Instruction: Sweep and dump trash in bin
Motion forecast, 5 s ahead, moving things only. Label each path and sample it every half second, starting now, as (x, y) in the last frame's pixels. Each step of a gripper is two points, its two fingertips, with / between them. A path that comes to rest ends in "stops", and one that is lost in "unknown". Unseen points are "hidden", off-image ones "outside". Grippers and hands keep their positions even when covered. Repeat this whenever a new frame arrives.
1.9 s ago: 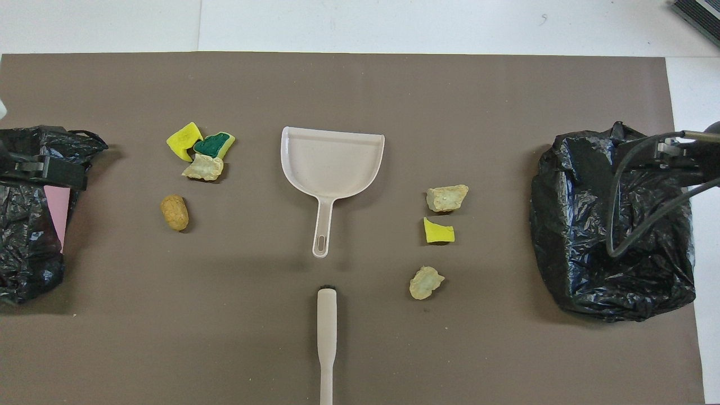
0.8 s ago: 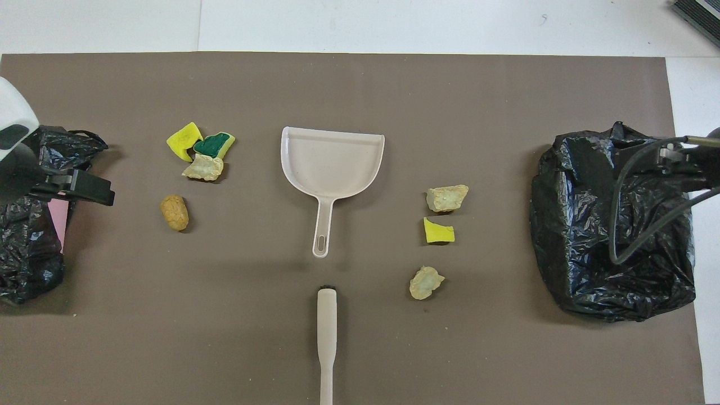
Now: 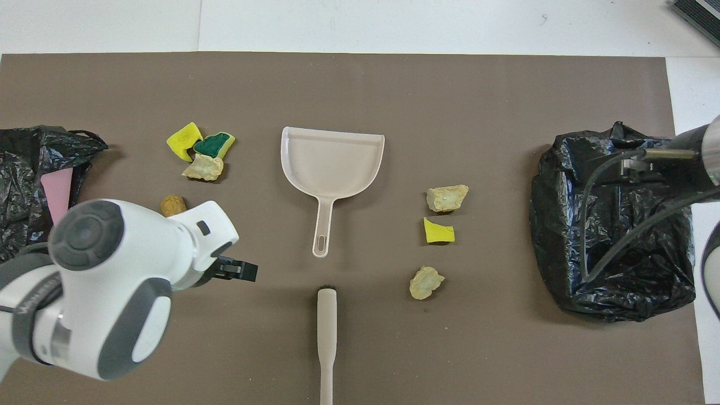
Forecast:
beige dustpan: (331, 175) (331, 175) (331, 175) (331, 175) (331, 175) (331, 175) (329, 175) (322, 171) (324, 162) (341, 152) (344, 156)
beige hand brush: (326, 351) (326, 351) (326, 351) (323, 350) (275, 330) (220, 305) (176, 268) (141, 241) (128, 219) (134, 188) (147, 164)
robot's left gripper: (248, 272)/(202, 266) (333, 336)/(290, 330) (351, 379)/(311, 375) (330, 375)/(319, 374) (284, 347)/(272, 349) (231, 324)/(219, 327) (184, 285)/(171, 289) (137, 250)/(124, 253) (136, 247)/(123, 250) (140, 212)/(129, 214) (150, 183)/(139, 183)
robot's right gripper: (651, 186)/(587, 181) (566, 183)/(506, 179) (429, 177)/(379, 170) (368, 194)/(323, 189) (346, 206)/(303, 201) (348, 215)/(307, 211) (342, 218)/(309, 216) (333, 216)/(319, 218) (353, 198)/(340, 204) (395, 175)/(386, 187) (399, 173)/(392, 185)

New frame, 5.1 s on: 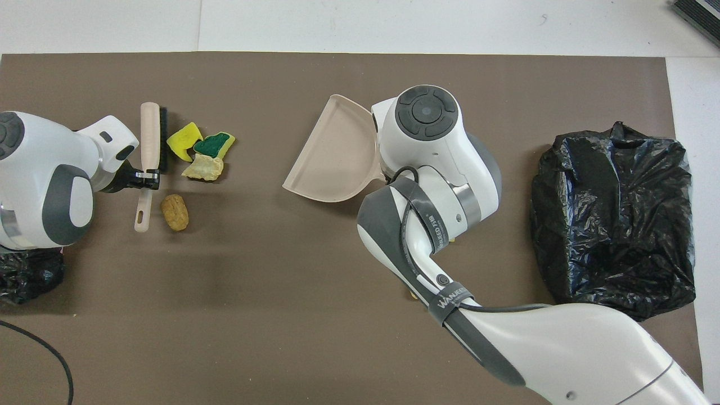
beige dustpan: (344, 156) (340, 167) (337, 172) (335, 178) (348, 180) (353, 182) (354, 184) stops
beige hand brush: (150, 161) (188, 170) (220, 182) (229, 186) (273, 201) (260, 199) (195, 220) (145, 252) (188, 258) (262, 241) (297, 216)
yellow sponge piece: (183, 141) (215, 149) (245, 166) (254, 171) (292, 184) (320, 182) (326, 183) (326, 185) (326, 186) (330, 186) (348, 181)
green and yellow sponge piece: (215, 145) (241, 162) (265, 180) (271, 186) (312, 202) (326, 207) (329, 210) (330, 212) (330, 213) (333, 213) (339, 210)
pale bread chunk: (204, 168) (221, 182) (246, 200) (254, 206) (269, 226) (275, 225) (274, 224) (274, 224) (275, 224) (284, 218) (322, 194)
brown nugget: (174, 211) (174, 211) (174, 211) (174, 211) hidden hidden hidden (177, 211) (200, 208) (265, 192) (303, 171)
robot's left gripper: (154, 183)/(143, 184) (189, 192)/(178, 191) (225, 205)/(215, 204) (230, 207)/(219, 207) (284, 223)/(273, 223) (278, 213)/(267, 215) (198, 234)/(186, 239) (151, 271)/(139, 277) (200, 276)/(189, 280) (280, 256)/(270, 261) (315, 231)/(304, 235)
robot's right gripper: (398, 173)/(392, 186) (392, 181)/(387, 193) (392, 185)/(387, 198) (387, 190)/(382, 203) (394, 186)/(390, 199) (398, 183)/(395, 197) stops

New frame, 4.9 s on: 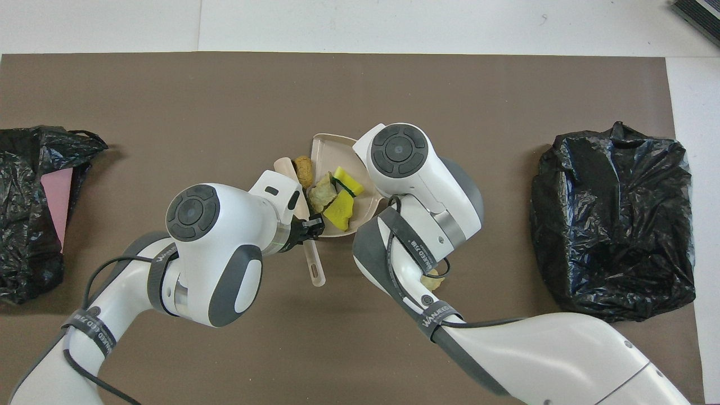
beige dustpan: (356, 187) (356, 188) (357, 189) (357, 190) (357, 190) (362, 189) (372, 179) (402, 154) (473, 163) (573, 202) (633, 219)
beige hand brush: (300, 217) (274, 210) (253, 197) (297, 210) (308, 197) (279, 222) (269, 279) (303, 321) stops
yellow sponge piece: (348, 181) (348, 182) (348, 183) (349, 184) (359, 185) (366, 182) (378, 171) (412, 146) (482, 157) (579, 192) (638, 207)
green and yellow sponge piece: (339, 210) (339, 210) (340, 211) (341, 213) (351, 212) (356, 209) (368, 198) (401, 177) (474, 190) (573, 226) (636, 241)
pale bread chunk: (322, 194) (323, 195) (323, 196) (325, 197) (337, 196) (341, 193) (352, 182) (383, 158) (453, 173) (551, 213) (611, 229)
brown nugget: (304, 171) (297, 171) (298, 172) (313, 173) (332, 172) (335, 169) (345, 158) (375, 131) (442, 145) (536, 185) (593, 205)
robot's left gripper: (314, 233)/(304, 237) (284, 228)/(274, 231) (257, 217)/(247, 218) (301, 232)/(291, 231) (313, 220)/(303, 220) (281, 231)/(270, 233) (278, 299)/(266, 301) (316, 344)/(304, 346) (313, 322)/(286, 327) (277, 243)/(232, 255) (218, 183)/(168, 193)
robot's right gripper: (401, 184)/(400, 198) (402, 185)/(400, 198) (402, 186)/(401, 199) (403, 187)/(402, 201) (403, 188)/(402, 201) (405, 188)/(404, 201) (422, 175)/(420, 189) (460, 151)/(458, 166) (535, 155)/(533, 171) (639, 193)/(640, 209) outside

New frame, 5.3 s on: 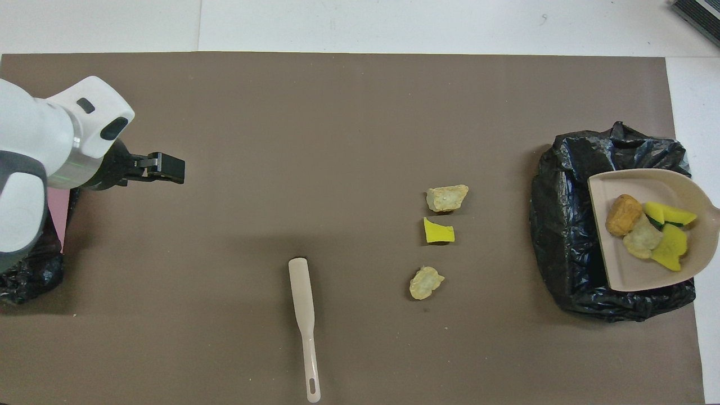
beige dustpan: (664, 227) (661, 228) (670, 233) (678, 230) (664, 212) (576, 167) (482, 122) (410, 103) (355, 126) (316, 153) (308, 162)
yellow sponge piece: (669, 214) (655, 221) (641, 238) (617, 245) (591, 245) hidden hidden (595, 245) stops
green and yellow sponge piece: (669, 247) (651, 254) (637, 270) (628, 275) (617, 272) hidden hidden (619, 272) stops
pale bread chunk: (642, 236) (621, 238) (605, 253) (602, 266) (603, 266) hidden hidden (603, 266) stops
brown nugget: (623, 215) (602, 213) (587, 214) stops
robot's left gripper: (180, 176)/(128, 179) (134, 171)/(78, 172) (132, 171)/(75, 173) (107, 165)/(49, 170) (110, 176)/(51, 177) (110, 183)/(50, 184) (104, 182)/(43, 183) (105, 183)/(44, 185) stops
robot's right gripper: outside outside outside outside outside (665, 162)/(661, 182) (548, 141)/(537, 157) (455, 146)/(440, 155) (372, 175)/(357, 178) (323, 195)/(308, 196) (315, 204)/(301, 204)

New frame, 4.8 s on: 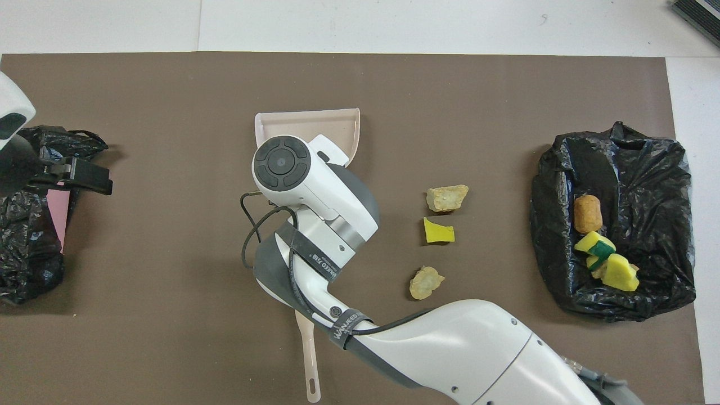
beige dustpan: (307, 159) (308, 167) (308, 168) (308, 168) (308, 168) (308, 168) (308, 168) (308, 168) (307, 165) (294, 147) (273, 135)
beige hand brush: (305, 324) (305, 324) (305, 324) hidden (305, 324) (305, 324) (305, 324) (305, 324) (304, 324) (312, 324) (361, 311)
robot's left gripper: (105, 187)/(44, 188) (105, 188)/(43, 189) (105, 189)/(43, 190) (105, 189)/(43, 190) (147, 178)/(88, 175) (235, 179)/(184, 176) (302, 194)/(258, 193) (325, 211)/(283, 210) (315, 212)/(300, 211) (297, 194)/(283, 194) (244, 187)/(229, 183)
robot's right gripper: (317, 201)/(303, 202) (312, 207)/(299, 207) (325, 191)/(291, 188) (332, 232)/(286, 233) (327, 316)/(281, 322) (334, 369)/(289, 379) (336, 372)/(293, 381) (331, 369)/(291, 379) (316, 378)/(303, 381) (317, 378)/(303, 379) (353, 372)/(339, 369)

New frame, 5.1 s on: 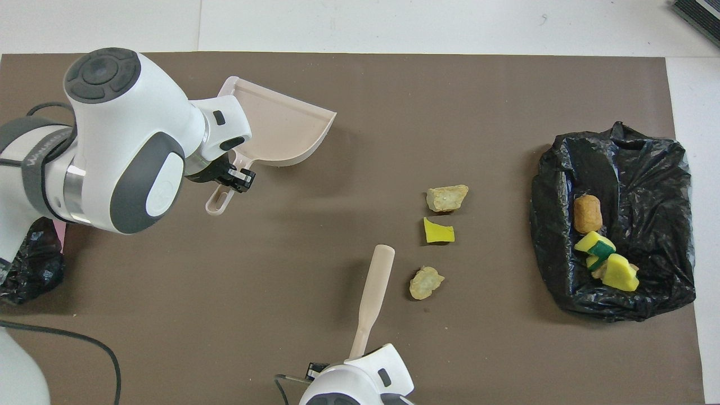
beige dustpan: (269, 133) (291, 147) (295, 179) (298, 221) (305, 235) (306, 236) (307, 235) (307, 235) (311, 236) (311, 236) (306, 229)
beige hand brush: (370, 309) (418, 310) (419, 311) (419, 284) (415, 249) (428, 236) (449, 230) (466, 225) (425, 234) (368, 252) (350, 251)
pale bread chunk: (447, 198) (447, 198) (447, 198) (447, 198) (447, 186) (445, 184) (443, 185) (442, 184) (402, 184) (338, 203) (320, 201)
small yellow sponge piece: (439, 231) (439, 231) (439, 231) (438, 229) (427, 200) (425, 192) (426, 194) (426, 194) (390, 196) (333, 222) (308, 221)
rounded pastry piece: (425, 282) (425, 282) (425, 282) (423, 259) (409, 224) (407, 218) (411, 220) (410, 221) (400, 224) (343, 247) (322, 245)
robot's left gripper: (240, 185)/(226, 180) (236, 189)/(227, 178) (230, 204)/(226, 190) (236, 238)/(234, 224) (243, 255)/(241, 241) (251, 259)/(247, 245) (251, 261)/(247, 247) (251, 262)/(247, 249) (253, 266)/(249, 253) (259, 267)/(255, 254) (254, 256)/(251, 243)
robot's right gripper: (358, 376)/(345, 371) (386, 363)/(375, 353) (387, 353)/(378, 343) (382, 328)/(373, 318) (380, 288)/(371, 279) (391, 283)/(381, 276) (432, 290)/(420, 285) (464, 277)/(451, 275) (437, 287)/(424, 288) (377, 308)/(365, 310) (356, 308)/(343, 309)

